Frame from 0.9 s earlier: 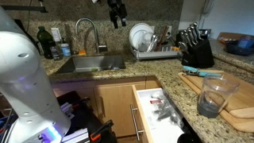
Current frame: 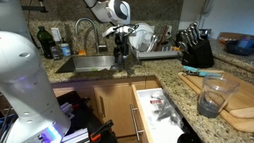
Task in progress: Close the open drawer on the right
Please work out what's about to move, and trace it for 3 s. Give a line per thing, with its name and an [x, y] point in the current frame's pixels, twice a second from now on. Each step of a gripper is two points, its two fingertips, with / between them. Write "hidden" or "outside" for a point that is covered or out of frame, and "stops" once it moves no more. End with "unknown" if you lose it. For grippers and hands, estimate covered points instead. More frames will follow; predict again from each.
wooden drawer with metal handle: [158, 116] [158, 116] [158, 116] [159, 116] [165, 116] [175, 117] [177, 117]
black robot gripper: [116, 64]/[124, 61] [117, 75]/[124, 73] [122, 88]/[127, 87] [127, 89]/[130, 91] [137, 90]/[140, 94] [152, 90]/[155, 94] [149, 92]/[151, 95]

